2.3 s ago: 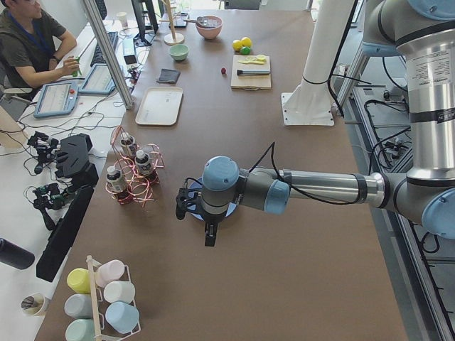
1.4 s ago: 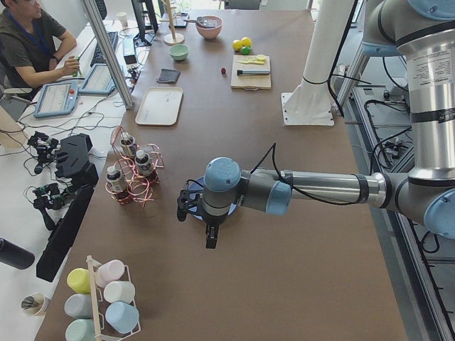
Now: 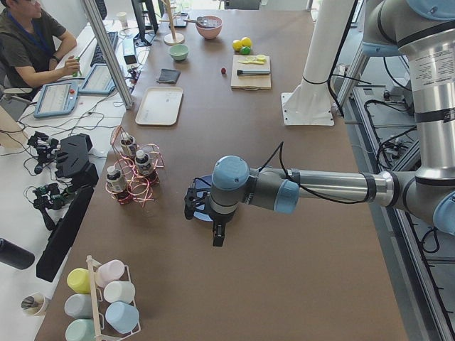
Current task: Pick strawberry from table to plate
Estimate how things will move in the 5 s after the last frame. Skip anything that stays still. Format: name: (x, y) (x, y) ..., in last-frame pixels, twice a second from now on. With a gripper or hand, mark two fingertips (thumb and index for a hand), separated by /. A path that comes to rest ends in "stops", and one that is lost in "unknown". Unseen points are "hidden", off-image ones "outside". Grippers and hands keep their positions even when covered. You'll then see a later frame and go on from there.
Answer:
blue plate: (212, 198) (212, 198) (212, 198) (212, 198) (212, 198) (212, 198) (212, 198) (209, 170) (210, 145) (220, 127) (230, 110)
robot's left gripper: (216, 242)/(218, 216) (217, 241)/(219, 215) (211, 236)/(214, 213) (204, 237)/(207, 215) (203, 231)/(205, 212) (203, 232)/(205, 215) (204, 221)/(204, 218) (203, 197)/(203, 196) (213, 154)/(212, 153) (231, 117)/(231, 117) (241, 110)/(241, 109)
robot's right gripper: (228, 7)/(227, 2) (228, 8)/(227, 2) (227, 7)/(226, 2) (227, 8)/(226, 3) (227, 7)/(226, 2) (226, 7)/(225, 2) (226, 7)/(225, 2) (222, 6)/(221, 1) (217, 13)/(217, 8) (216, 28)/(216, 22) (218, 57)/(219, 51)

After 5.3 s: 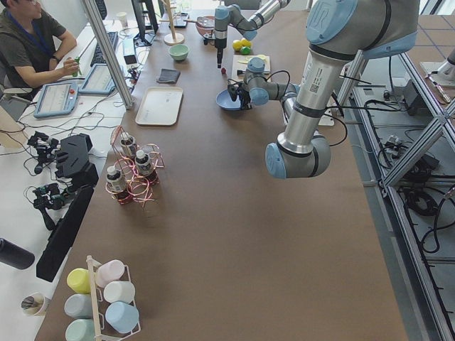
red strawberry: (223, 71) (223, 71) (223, 71) (224, 72) (229, 82) (233, 92) (236, 98) (236, 102) stops
hand on the left: (51, 70)/(54, 72) (46, 69)/(49, 72) (40, 53)/(42, 54) (31, 6)/(30, 1) stops
robot's left gripper: (242, 111)/(241, 110) (239, 112)/(238, 111) (239, 117)/(236, 108) (240, 117)/(235, 104) (228, 125)/(224, 111) (208, 147)/(208, 133) (206, 151)/(206, 137) (206, 152)/(206, 137) (205, 153)/(205, 138) (197, 171)/(200, 154) (194, 202)/(200, 183)
robot's right gripper: (219, 69)/(220, 63) (222, 74)/(222, 67) (223, 75)/(223, 70) (222, 74)/(222, 72) (219, 77)/(219, 75) (230, 93)/(231, 91) (234, 102)/(235, 100) (234, 104)/(235, 100) (224, 92)/(227, 85) (211, 53)/(212, 47) (214, 23)/(212, 17)

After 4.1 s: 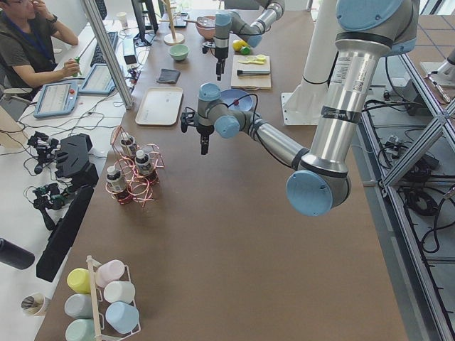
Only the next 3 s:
robot's left gripper: (203, 155)/(203, 140) (194, 180)/(199, 163) (195, 209)/(202, 188) (194, 226)/(203, 204) stops
robot's right gripper: (219, 81)/(221, 75) (211, 43)/(211, 37) (215, 18)/(213, 12) (219, 11)/(217, 5) stops

